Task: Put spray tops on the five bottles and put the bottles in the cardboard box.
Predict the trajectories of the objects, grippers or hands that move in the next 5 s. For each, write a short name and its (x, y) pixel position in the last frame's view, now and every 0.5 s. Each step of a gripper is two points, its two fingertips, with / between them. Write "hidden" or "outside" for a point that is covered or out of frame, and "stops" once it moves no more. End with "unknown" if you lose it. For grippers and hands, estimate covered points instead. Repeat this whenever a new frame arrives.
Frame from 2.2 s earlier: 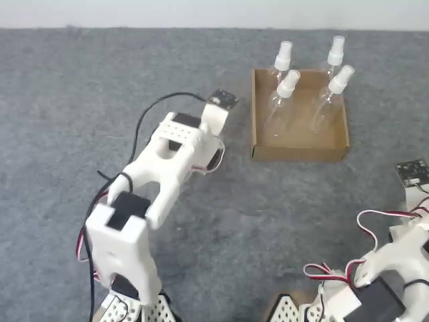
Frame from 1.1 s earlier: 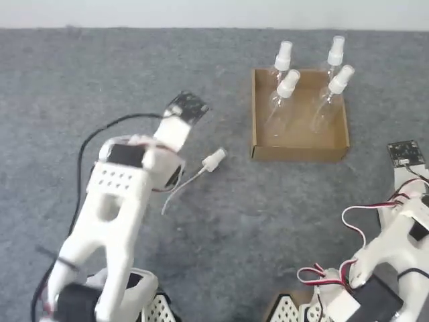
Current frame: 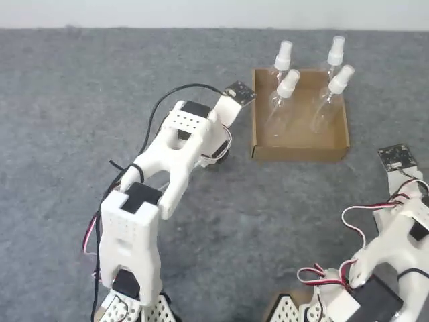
left gripper: (207, 153)/(217, 161) (191, 161)/(201, 168) (175, 170)/(185, 176) (168, 185)/(178, 191) (168, 187)/(178, 193) (168, 187)/(178, 192) (176, 183)/(186, 190) (182, 177)/(192, 183) (183, 168)/(194, 175) (184, 160)/(195, 166) (162, 136)/(175, 138)
right gripper: (383, 219)/(404, 215) (383, 219)/(404, 215) (383, 219)/(404, 215) (389, 211)/(416, 206) (384, 203)/(414, 198) (383, 200)/(411, 195) (373, 206)/(399, 199) (358, 208)/(384, 198) (344, 207)/(368, 196) (329, 207)/(353, 194) (285, 207)/(309, 192)

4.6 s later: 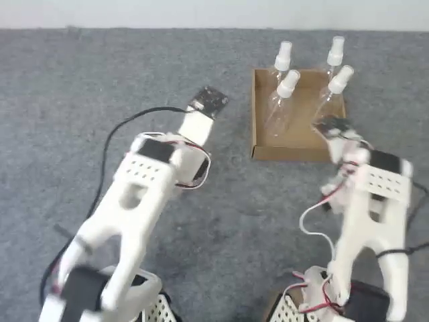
white spray top with tube: hidden hidden hidden (121, 92) (138, 97) (144, 97) (145, 97) (158, 110) (164, 125) (171, 134) (178, 144)
left gripper: (184, 158)/(195, 164) (156, 131)/(170, 132) (128, 103)/(146, 100) (109, 82)/(129, 75) (127, 86)/(146, 80) (134, 84)/(152, 81) (134, 83)/(152, 81) (147, 96)/(165, 96) (152, 107)/(171, 108) (157, 110)/(178, 113) (162, 113)/(186, 118)
right gripper: (326, 207)/(350, 193) (275, 207)/(298, 192) (224, 207)/(247, 190) (182, 207)/(204, 188) (176, 208)/(198, 188) (172, 208)/(194, 188) (172, 208)/(194, 188) (172, 199)/(193, 176) (171, 181)/(191, 155) (174, 178)/(193, 152) (176, 175)/(196, 149)

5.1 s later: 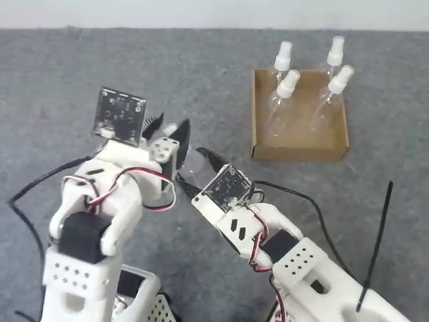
white spray top with tube: (180, 146) (183, 152) (185, 154) (194, 144) (225, 115) (218, 109) (211, 104) (199, 103) (212, 113) (239, 140) (290, 119)
clear plastic bottle: (198, 173) (200, 175) (201, 176) (208, 168) (230, 144) (224, 140) (219, 135) (210, 135) (221, 144) (233, 161) (282, 138)
left gripper: (163, 113)/(188, 119) (141, 98)/(167, 102) (160, 116)/(183, 121) (137, 110)/(162, 113) (166, 141)/(189, 146) (176, 147)/(207, 161) (185, 152)/(225, 177) (190, 155)/(235, 186) (192, 156)/(237, 188) (194, 156)/(239, 189) (192, 156)/(242, 178)
right gripper: (176, 174)/(196, 148) (178, 174)/(198, 151) (178, 176)/(198, 153) (188, 166)/(208, 145) (211, 141)/(239, 125) (206, 138)/(235, 123) (201, 136)/(231, 121) (193, 138)/(223, 121) (202, 148)/(233, 134) (212, 155)/(246, 143) (265, 133)/(298, 123)

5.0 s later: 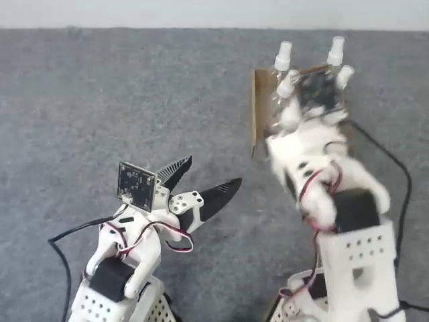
clear plastic bottle: (282, 138) (295, 130) (302, 125) (302, 124) hidden hidden hidden hidden (305, 136) (306, 134) hidden
left gripper: (192, 156)/(242, 178) (190, 156)/(213, 165) (191, 155)/(203, 159) (191, 154)/(209, 159) (191, 154)/(204, 156) stops
right gripper: (265, 133)/(298, 123) (283, 111)/(314, 106) (293, 98)/(323, 97) (291, 103)/(321, 101) (289, 110)/(319, 108) (287, 116)/(316, 114) (285, 120)/(314, 118) (286, 128)/(315, 125) (293, 125)/(321, 123) (299, 115)/(328, 112) (300, 116)/(330, 113)

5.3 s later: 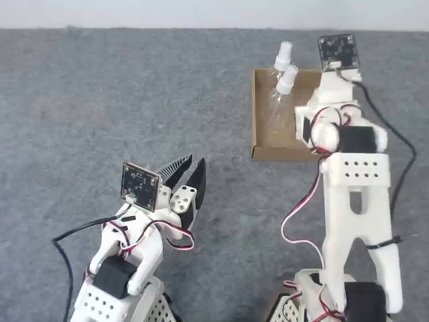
white spray top with tube: hidden hidden hidden hidden (327, 104) hidden (251, 177) (232, 182) (218, 185) stops
clear plastic bottle: hidden hidden hidden hidden (320, 119) hidden hidden hidden (249, 193) (249, 192) (259, 194)
left gripper: (192, 154)/(204, 158) (192, 154)/(204, 158) (192, 154)/(204, 158) (192, 154)/(204, 158) (192, 154)/(204, 158) (192, 154)/(204, 158) (181, 158)/(193, 160) (155, 165)/(164, 165) (142, 168)/(150, 168) stops
right gripper: (300, 119)/(331, 115) (296, 113)/(325, 111) (293, 113)/(322, 111) (293, 115)/(322, 113) (299, 109)/(332, 106) (300, 147)/(328, 136) (276, 197)/(290, 175) (250, 209)/(259, 183) (237, 206)/(249, 178) (240, 205)/(251, 178) (263, 208)/(272, 183)

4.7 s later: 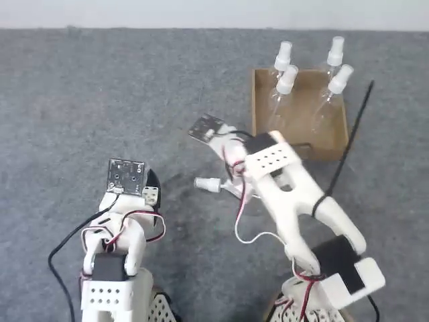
white spray top with tube: (217, 186) (217, 185) (220, 181) (220, 181) (220, 181) (220, 181) (221, 171) (221, 160) stops
clear plastic bottle: (248, 192) (272, 195) (349, 196) (378, 193) (395, 191) stops
left gripper: (142, 168)/(150, 168) (142, 169)/(150, 169) (144, 170)/(153, 170) (170, 169)/(179, 171) (189, 175)/(204, 178) (197, 183)/(212, 183) (182, 182)/(199, 180) (164, 178)/(183, 177) (153, 174)/(174, 174) (145, 170)/(168, 172) (145, 170)/(155, 171)
right gripper: (245, 205)/(254, 179) (281, 212)/(290, 187) (345, 222)/(363, 204) (369, 213)/(395, 209) (381, 210)/(406, 212) stops

